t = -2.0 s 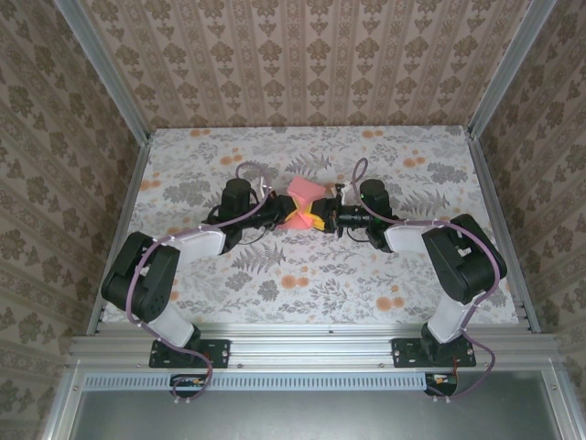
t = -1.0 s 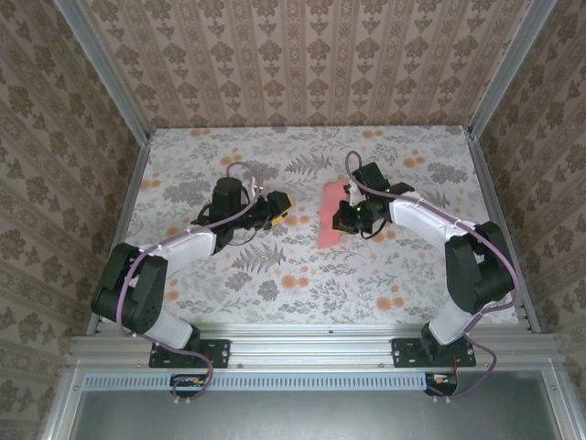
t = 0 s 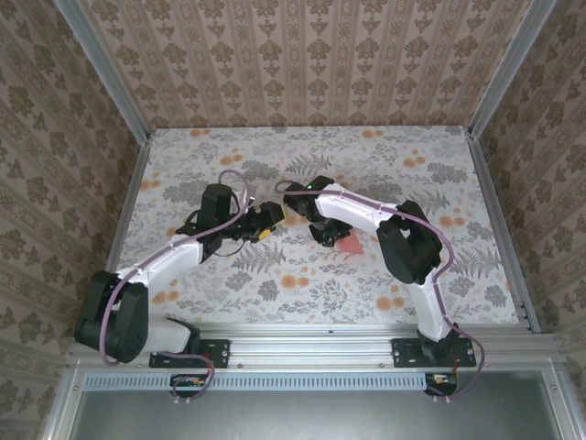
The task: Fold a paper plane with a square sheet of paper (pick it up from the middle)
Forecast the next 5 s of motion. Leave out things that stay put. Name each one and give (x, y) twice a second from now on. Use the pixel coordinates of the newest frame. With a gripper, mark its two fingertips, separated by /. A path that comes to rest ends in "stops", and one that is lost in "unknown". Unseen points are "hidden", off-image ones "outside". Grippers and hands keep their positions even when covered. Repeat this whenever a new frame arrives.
pink sheet of paper: (339, 225) (323, 234) (323, 234) (323, 234) (323, 234) (323, 234) (323, 234) (323, 233) (322, 232) stops
robot's left gripper: (275, 227)/(286, 216) (272, 233)/(284, 223) (297, 232)/(306, 228) (312, 236)/(318, 235) (313, 243)/(318, 242) stops
robot's right gripper: (337, 241)/(344, 237) (311, 241)/(327, 239) (338, 235)/(354, 237) (344, 241)/(355, 245) (342, 241)/(353, 246) (341, 243)/(352, 249) (335, 241)/(345, 247) (333, 239)/(341, 244) (333, 239)/(338, 242) (329, 240)/(330, 241) (323, 237)/(324, 237)

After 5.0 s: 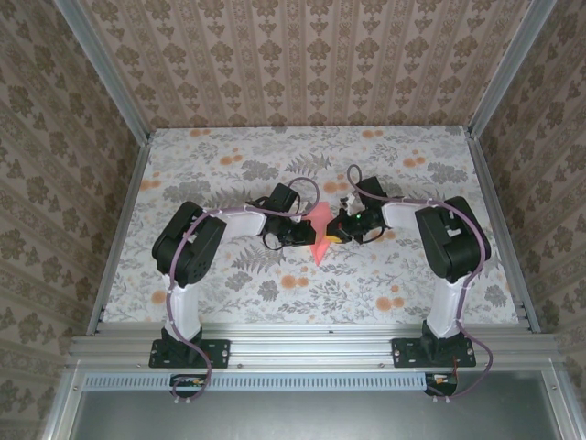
robot's left gripper: (311, 242)/(313, 242) (310, 241)/(312, 241) (304, 234)/(309, 234) (303, 231)/(307, 230) (304, 232)/(308, 231) (305, 232)/(308, 231) (305, 232)/(308, 231) (305, 232)/(308, 231) (301, 231)/(306, 230) (291, 242)/(299, 240) (296, 244)/(304, 242)
robot's right gripper: (324, 237)/(324, 237) (320, 236)/(320, 236) (320, 239)/(320, 240) (319, 240)/(320, 240) (317, 239)/(318, 240) (314, 239)/(316, 241) (311, 239)/(315, 241) (309, 239)/(314, 242) (307, 238)/(314, 242) stops

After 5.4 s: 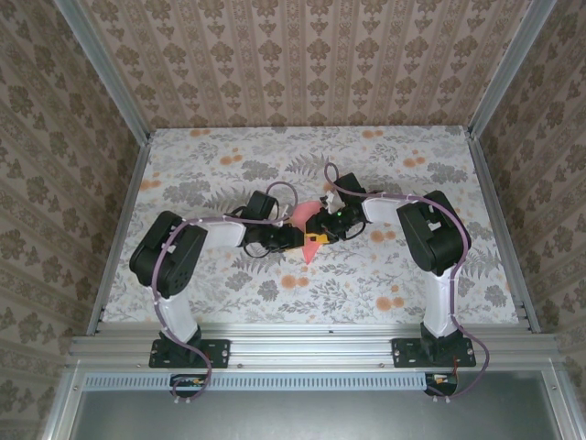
robot's left gripper: (299, 246)/(305, 244) (302, 245)/(305, 244) (303, 243)/(303, 243) (302, 244)/(302, 244) (303, 242)/(303, 242) (302, 242)/(303, 242) (302, 242)/(303, 241) (293, 241)/(301, 240) (305, 242)/(313, 243) (309, 248)/(315, 249) (307, 247)/(313, 249)
robot's right gripper: (304, 235)/(312, 240) (304, 235)/(312, 240) (306, 234)/(314, 239) (315, 227)/(322, 232) (317, 232)/(324, 236) stops

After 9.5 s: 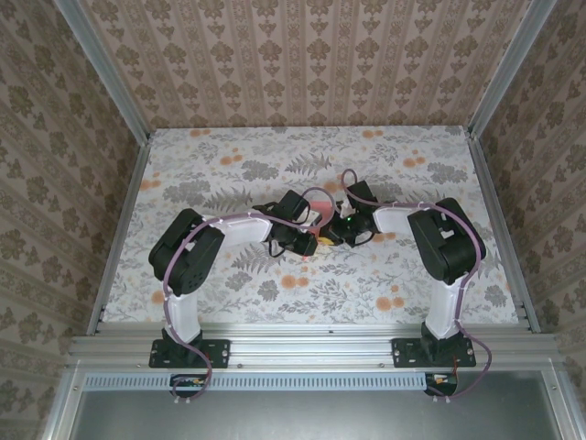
robot's left gripper: (308, 249)/(312, 251) (308, 250)/(312, 251) (307, 250)/(311, 251) (307, 250)/(311, 251) (307, 250)/(311, 251) (308, 250)/(311, 251) (305, 252)/(308, 254) (300, 256)/(304, 258) (294, 262)/(298, 265) (298, 256)/(303, 258) (310, 256)/(314, 257)
robot's right gripper: (318, 239)/(318, 239) (316, 239)/(317, 239) (319, 236)/(321, 237) (331, 227)/(332, 228) (331, 225)/(332, 226) (315, 234)/(315, 235) stops

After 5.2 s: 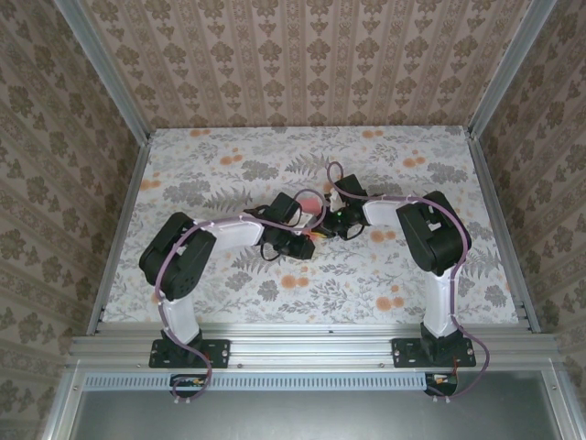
robot's left gripper: (308, 254)/(311, 255) (305, 255)/(309, 256) (299, 257)/(303, 258) (295, 259)/(299, 260) (305, 242)/(309, 243) (307, 240)/(310, 242) (301, 244)/(304, 245) stops
robot's right gripper: (311, 233)/(312, 233) (312, 233)/(312, 233) (312, 233)/(312, 233) (311, 233)/(312, 233) (312, 229)/(317, 232) (326, 223)/(332, 227) (324, 225)/(330, 230) (319, 226)/(325, 230) (315, 224)/(319, 228) (316, 233)/(319, 235) (316, 233)/(317, 234)

